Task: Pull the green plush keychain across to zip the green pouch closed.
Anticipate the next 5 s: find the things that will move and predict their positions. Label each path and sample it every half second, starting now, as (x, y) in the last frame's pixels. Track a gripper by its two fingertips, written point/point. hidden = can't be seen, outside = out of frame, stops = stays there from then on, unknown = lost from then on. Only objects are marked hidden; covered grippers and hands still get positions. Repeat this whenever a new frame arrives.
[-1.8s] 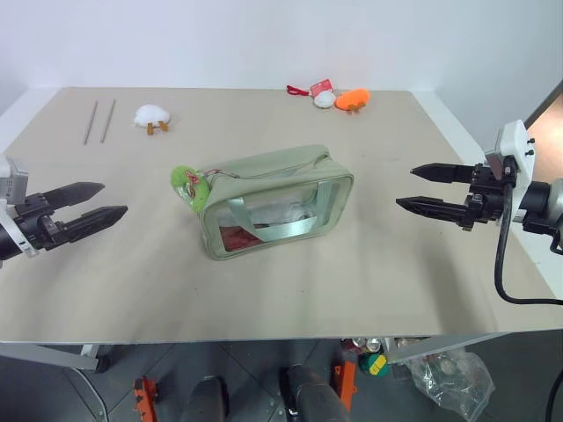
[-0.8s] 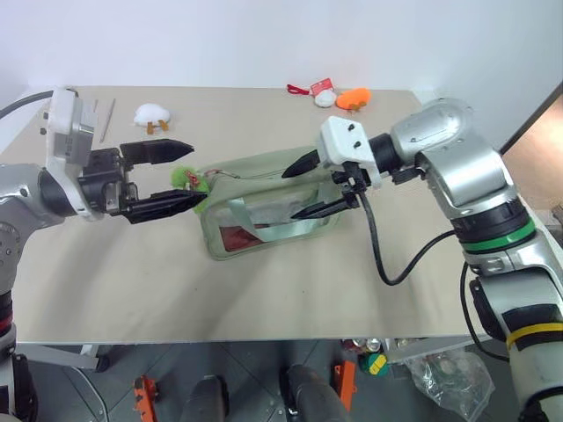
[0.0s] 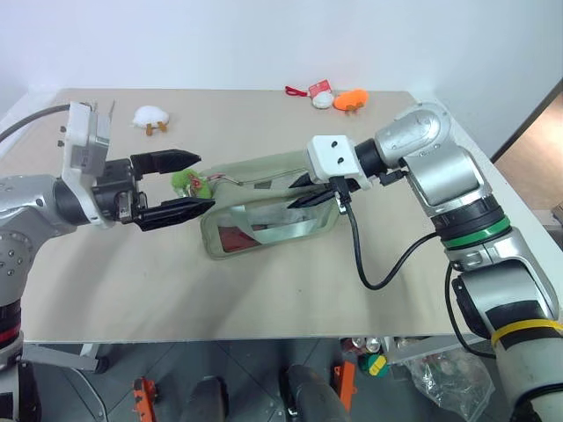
green zippered pouch: (271, 203) (283, 201) (290, 204) (282, 206) (272, 205) (271, 212) (269, 218) (267, 219) stops
green plush keychain: (192, 188) (203, 182) (209, 177) (204, 174) (194, 167) (190, 175) (187, 182) (185, 186) stops
left gripper: (201, 158)/(216, 202) (198, 157)/(215, 199) (202, 156)/(219, 196) (208, 154)/(224, 194) (209, 154)/(225, 193) (213, 157)/(226, 198) (218, 160)/(229, 204) (228, 166)/(236, 210) (234, 167)/(240, 211) (233, 164)/(241, 206) (178, 148)/(195, 179)
right gripper: (289, 187)/(287, 207) (301, 185)/(296, 202) (305, 188)/(298, 203) (295, 189)/(287, 204) (284, 181)/(276, 199) (275, 187)/(271, 220) (276, 180)/(274, 225) (342, 181)/(337, 223) (347, 197)/(340, 241) (342, 211)/(335, 236) (340, 217)/(334, 228)

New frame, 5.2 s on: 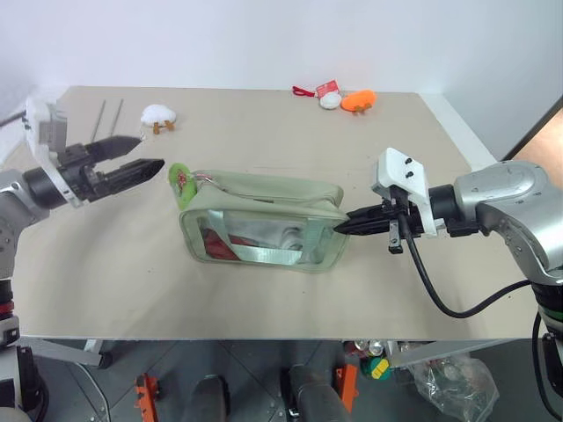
green plush keychain: (182, 186) (182, 186) (183, 186) (189, 179) (224, 162) (246, 182) (243, 182) (238, 182) stops
left gripper: (142, 139)/(165, 162) (157, 167)/(177, 183) (175, 179)/(186, 190) (181, 172)/(186, 176) (216, 146)/(221, 155) (238, 155)/(245, 172) (209, 119)/(223, 146) (177, 182)/(190, 201) (180, 194)/(193, 212) (183, 203)/(192, 214) (185, 212)/(191, 217)

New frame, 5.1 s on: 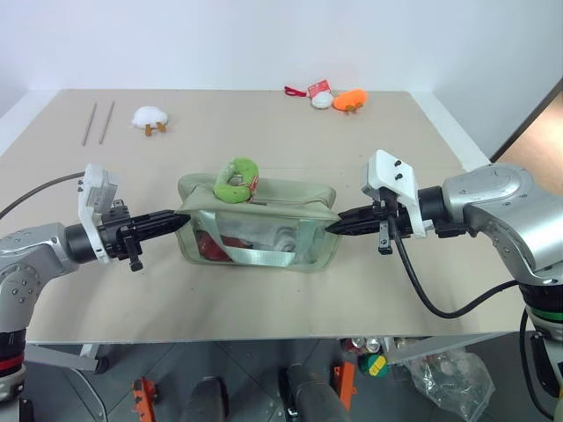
green zippered pouch: (257, 222) (260, 221) (264, 220) (269, 220) (271, 221) (272, 220) (274, 220) (278, 217) (286, 217) (284, 226) (281, 229)
green plush keychain: (237, 180) (239, 178) (241, 175) (246, 174) (247, 173) (260, 168) (280, 161) (349, 151) (405, 170) (384, 232) (368, 264)
left gripper: (186, 214)/(191, 217) (188, 211)/(194, 215) (192, 208)/(197, 212) (196, 207)/(201, 210) (197, 206)/(202, 209) (198, 205)/(204, 209) (201, 204)/(206, 208) (204, 205)/(209, 208) (209, 209)/(214, 212) stops
right gripper: (332, 217)/(325, 229) (344, 178)/(333, 202) (359, 129)/(344, 168) (304, 119)/(282, 149) (269, 141)/(250, 163) (274, 147)/(261, 164) (293, 144)/(285, 154) (364, 135)/(358, 144) (417, 159)/(413, 168) (384, 225)/(382, 233) (371, 249)/(372, 258)

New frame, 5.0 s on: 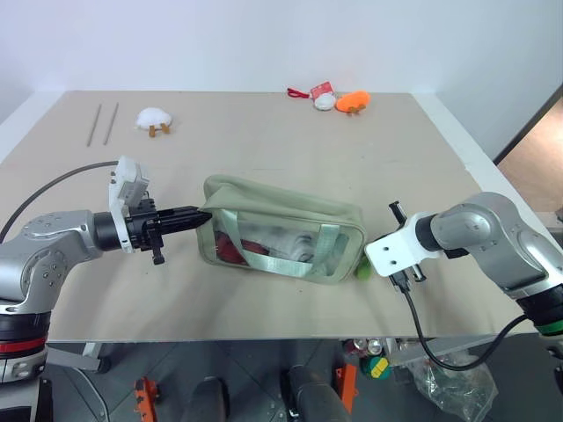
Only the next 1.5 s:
green plush keychain: (368, 264) (364, 261) (364, 265) (362, 277)
right gripper: (371, 249)/(372, 258) (366, 242)/(369, 253) (366, 239)/(371, 254) (362, 233)/(369, 260)

